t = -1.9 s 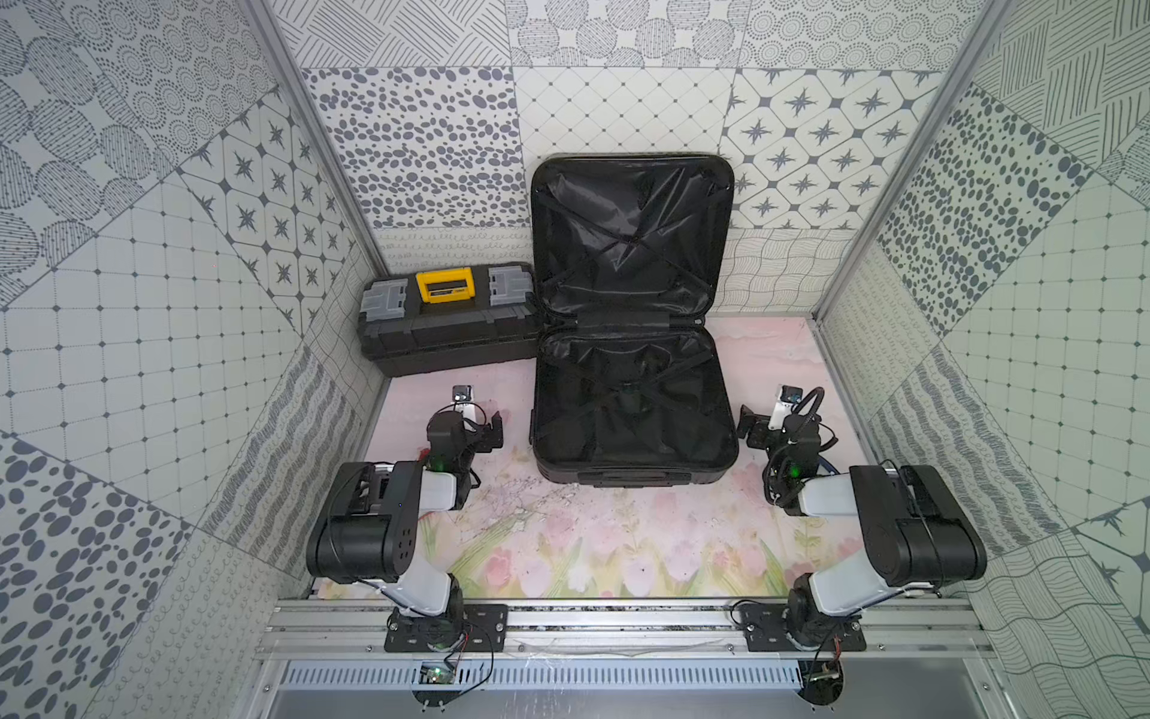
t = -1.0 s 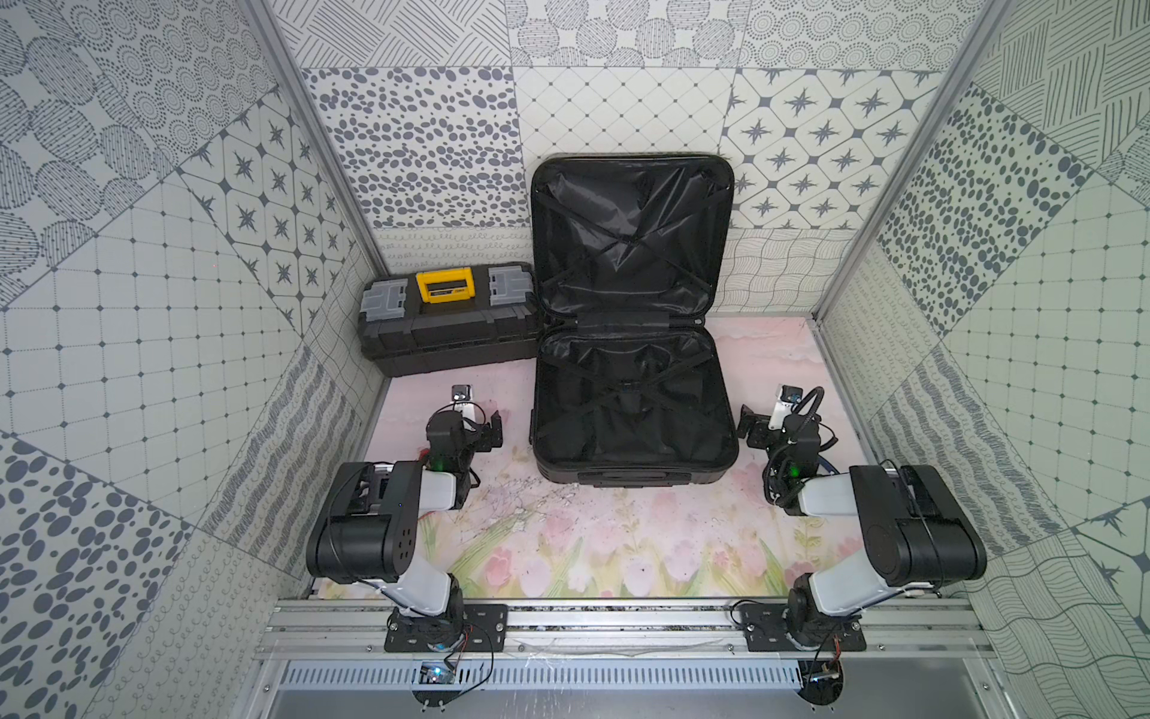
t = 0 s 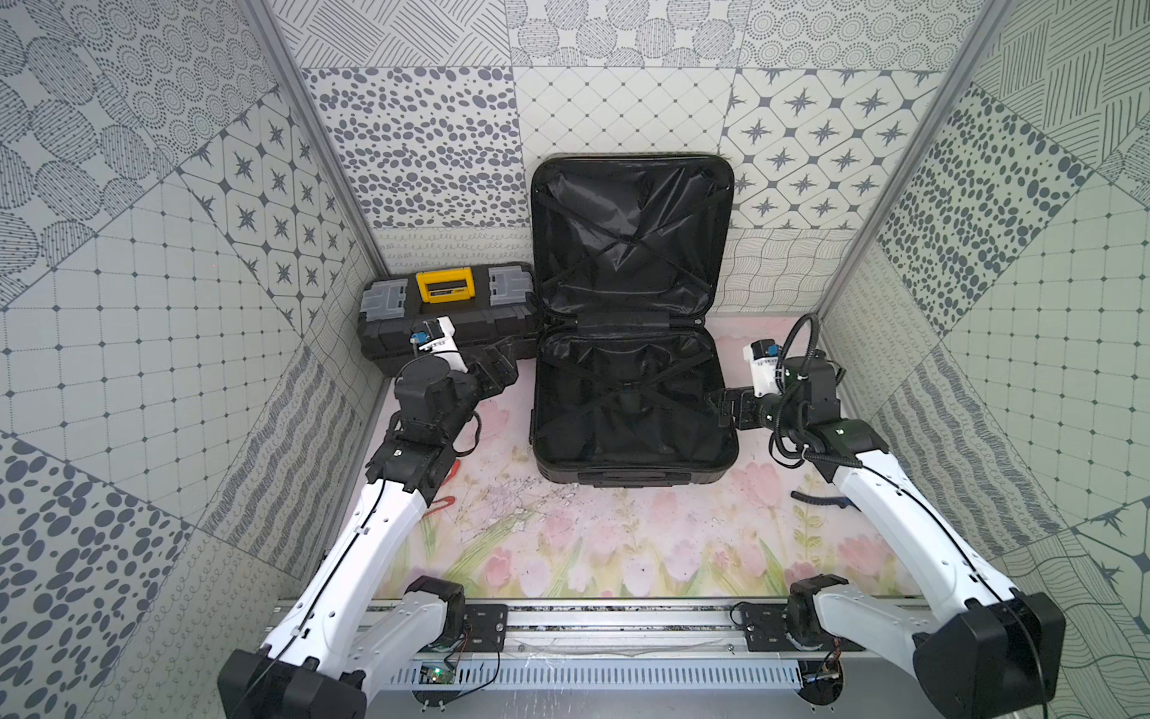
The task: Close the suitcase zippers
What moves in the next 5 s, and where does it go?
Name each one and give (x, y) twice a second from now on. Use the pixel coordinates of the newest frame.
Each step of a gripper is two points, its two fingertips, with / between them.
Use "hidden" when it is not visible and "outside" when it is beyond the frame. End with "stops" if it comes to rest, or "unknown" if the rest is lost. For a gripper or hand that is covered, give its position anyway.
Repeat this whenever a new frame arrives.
black hard-shell suitcase: (632, 320) (632, 320) (631, 320) (631, 320) (631, 320) (631, 320) (633, 322) (638, 323) (641, 325) (646, 356) (649, 388)
robot's left gripper: (473, 355)/(508, 341) (566, 305)/(588, 278) (592, 232)/(604, 197) (567, 219)/(572, 189) (534, 220)/(549, 204) (526, 231)/(546, 231) (540, 246)/(540, 246) (546, 247)/(546, 247) (539, 274)/(539, 274) (529, 319)/(530, 319) (521, 380)/(541, 386)
robot's right gripper: (708, 396)/(747, 392) (703, 414)/(737, 415) (715, 418)/(722, 419) (719, 418)/(721, 418) (720, 418)/(722, 418) (722, 418)/(724, 418) (725, 420)/(728, 420) (728, 417)/(731, 417) (728, 404)/(731, 404) (729, 403)/(735, 403) (762, 415)/(806, 427)

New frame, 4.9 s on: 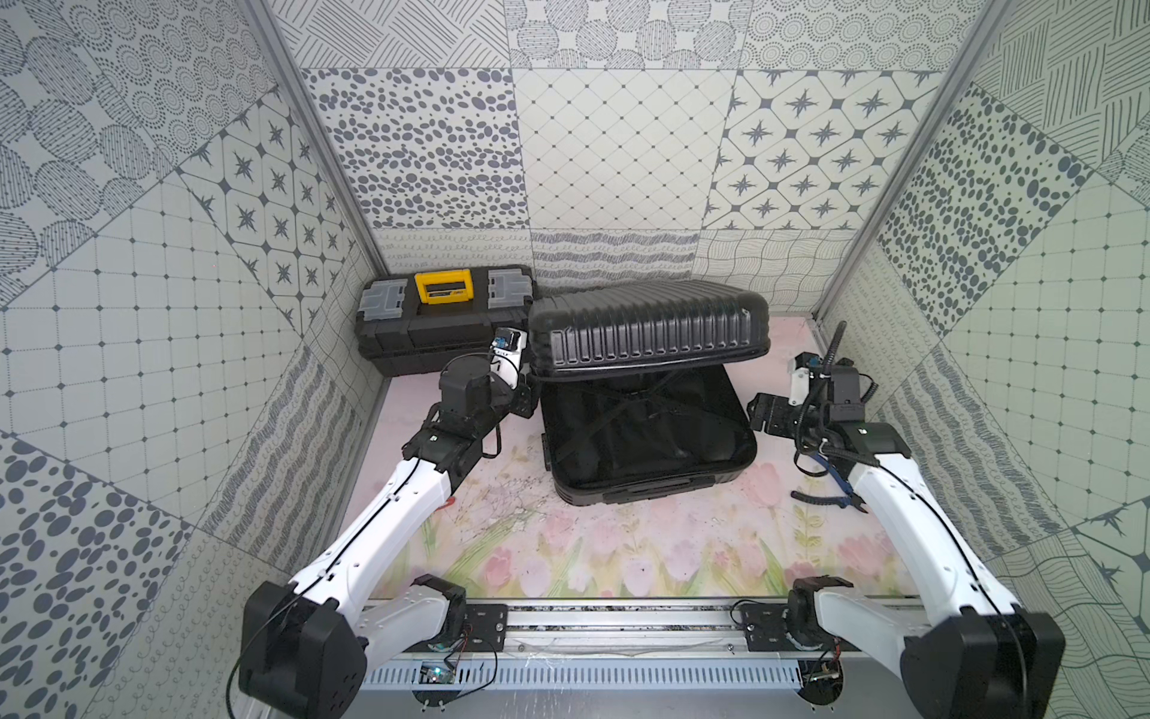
black hard-shell suitcase: (649, 386) (649, 393) (649, 399) (647, 399) (663, 395) (672, 397) (674, 399) (674, 399) (678, 393) (686, 377) (688, 367)
robot's left gripper: (523, 363)/(543, 369) (504, 447)/(524, 449) (495, 440)/(524, 425) (536, 387)/(560, 368) (569, 347)/(593, 335) (608, 312)/(630, 304) (577, 298)/(605, 292) (551, 407)/(587, 393) (580, 440)/(614, 417) (600, 402)/(626, 378) (608, 395)/(634, 373)
robot's right gripper: (750, 406)/(792, 415) (780, 375)/(826, 390) (717, 370)/(752, 379) (714, 390)/(746, 398) (731, 409)/(766, 422) (724, 436)/(763, 454) (755, 420)/(800, 440) (745, 337)/(780, 346) (727, 317)/(759, 319) (724, 327)/(755, 325) (765, 298)/(806, 300)

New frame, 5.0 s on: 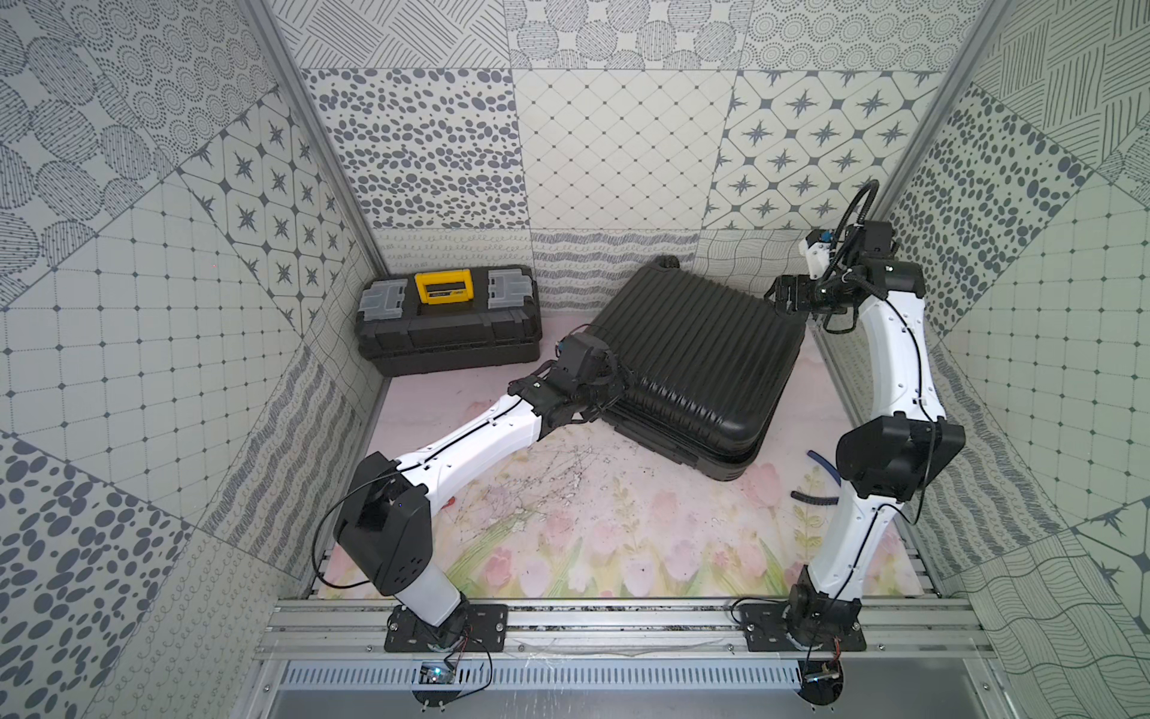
black hard-shell suitcase: (688, 367) (688, 367) (688, 365) (681, 374) (659, 395) (644, 391) (634, 388) stops
robot's left gripper: (608, 395)/(634, 373) (625, 450)/(640, 429) (636, 453)/(645, 435) (642, 441)/(642, 440) (570, 443)/(571, 442) (529, 411)/(530, 410) (530, 406)/(531, 406) (528, 404)/(536, 403) (526, 416)/(540, 413) (536, 422)/(536, 422) (526, 409)/(526, 409)
robot's right gripper: (765, 298)/(806, 300) (752, 313)/(790, 317) (752, 318)/(790, 321) (756, 325)/(795, 328) (753, 348)/(792, 353) (746, 396)/(784, 399) (692, 462)/(720, 454) (721, 459)/(745, 461) (733, 452)/(755, 457) (732, 451)/(752, 454) (716, 452)/(730, 453)

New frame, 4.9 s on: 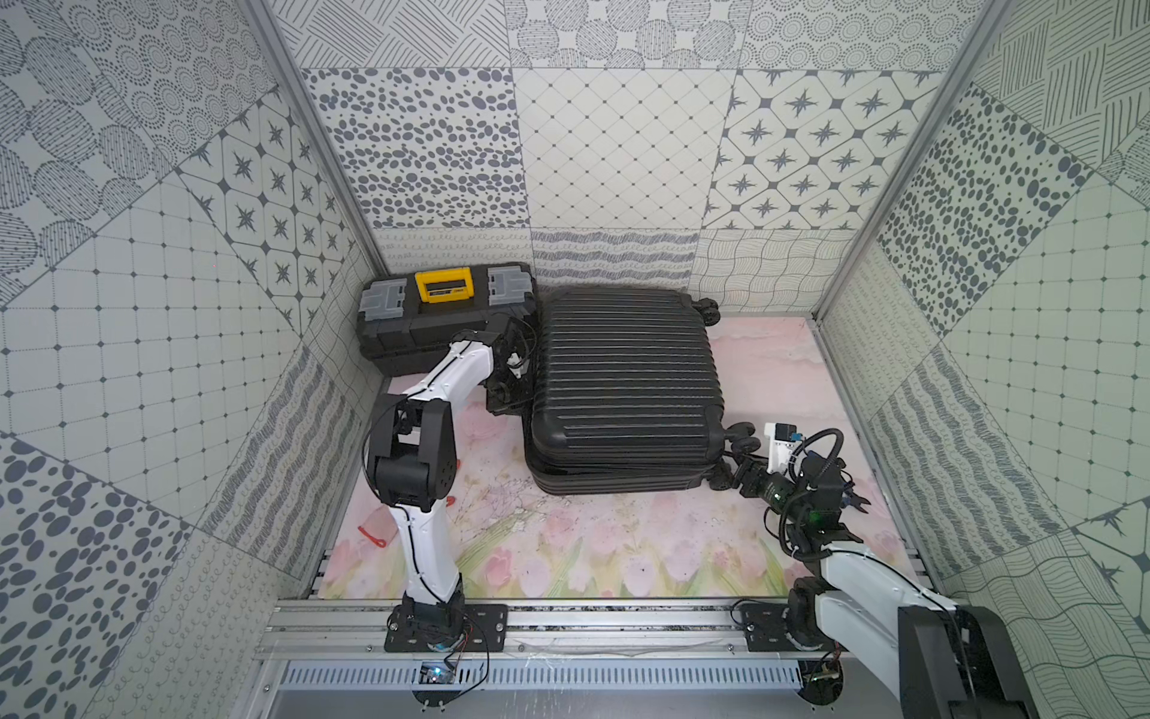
robot's left gripper: (527, 412)/(528, 412) (522, 393)/(522, 393) stops
robot's right gripper: (718, 452)/(733, 454) (716, 454)/(731, 452) (701, 488)/(716, 481) (691, 479)/(710, 472) (688, 477)/(697, 471) (688, 475)/(700, 466) (682, 478)/(695, 467) (685, 476)/(697, 466) (685, 478)/(692, 472) (686, 472)/(693, 467) (690, 470)/(691, 469)

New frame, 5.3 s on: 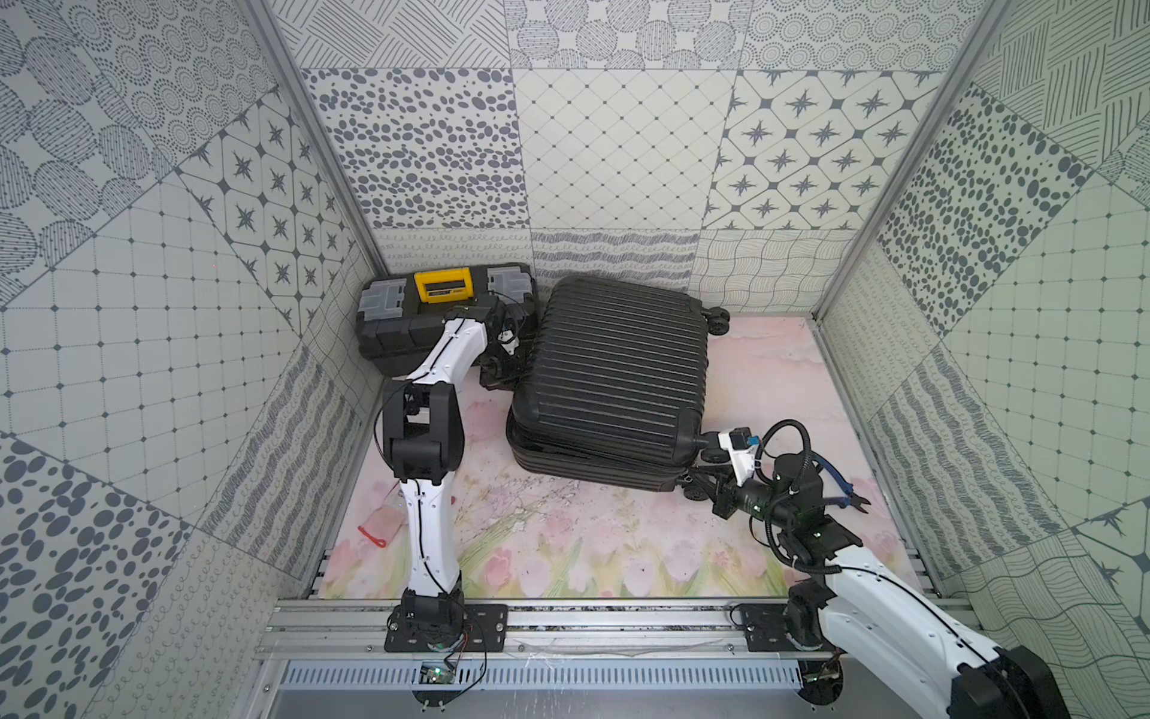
black hard-shell suitcase: (611, 381) (607, 395) (609, 399) (622, 402) (648, 407) (679, 411) (699, 410) (703, 411) (703, 413) (708, 409) (710, 407)
robot's left gripper: (523, 389)/(523, 389) (515, 396)/(516, 396) (512, 400)/(513, 400) (525, 405)/(526, 405) (548, 431)/(549, 431) (587, 444)/(587, 443) (598, 443)/(599, 443) (595, 446)/(596, 445) (596, 449)/(599, 446) (603, 443)/(610, 435) (603, 431)/(603, 431)
robot's right gripper: (689, 472)/(689, 471) (680, 492)/(680, 492) (670, 507)/(671, 507) (655, 511)/(655, 510) (652, 508)/(652, 507) (645, 514)/(646, 513) (645, 516)/(645, 515) (641, 514)/(642, 513) (655, 518)/(656, 517) (660, 514)/(661, 513) (659, 506)/(660, 505)

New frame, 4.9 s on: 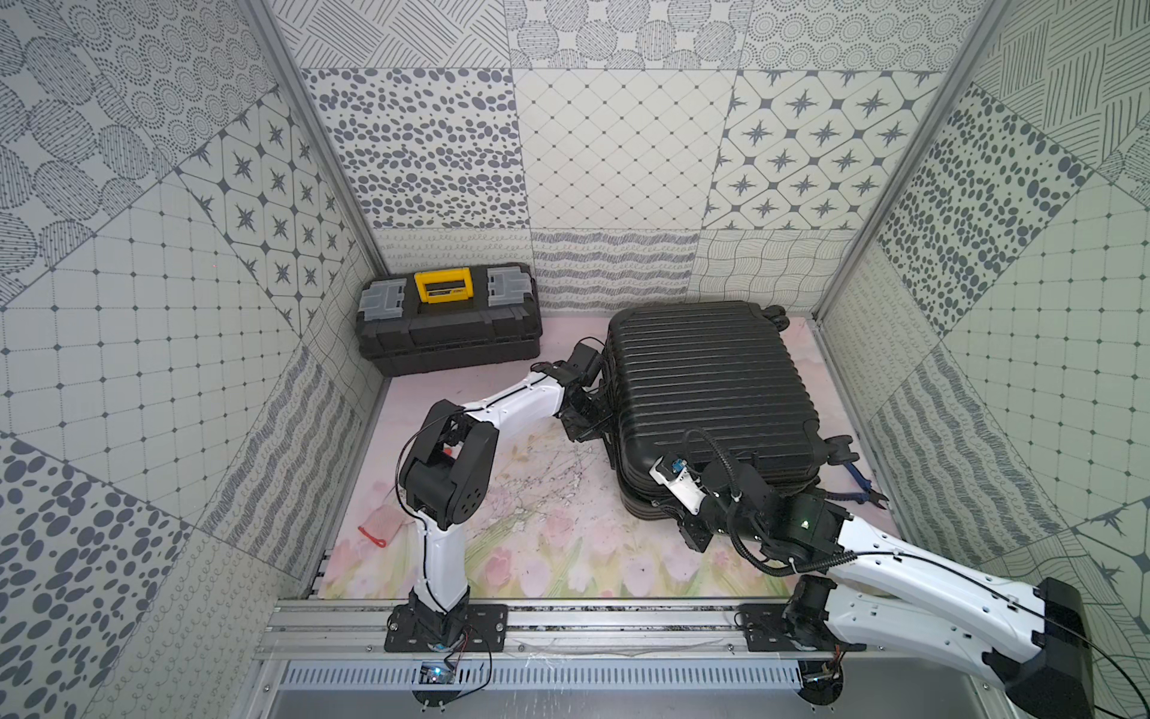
black hard-shell suitcase: (712, 406) (705, 408) (695, 409) (676, 402) (672, 391) (678, 380) (681, 373) (679, 368) stops
robot's left gripper: (603, 433)/(607, 430) (601, 433)/(601, 433) (591, 441)/(591, 441) (579, 450)/(579, 450) (601, 453)/(601, 453) (617, 444)/(617, 444) (615, 440)/(615, 439) (614, 432)/(614, 431) stops
robot's right gripper: (660, 507)/(661, 506) (647, 506)/(648, 506) (653, 507)/(656, 503) (656, 506)/(676, 488) (672, 490)/(689, 477) (704, 460)/(725, 453) (706, 465)/(726, 464) (697, 465)/(713, 464) (696, 459)/(705, 459) (700, 470)/(708, 471) (701, 459)/(706, 461)

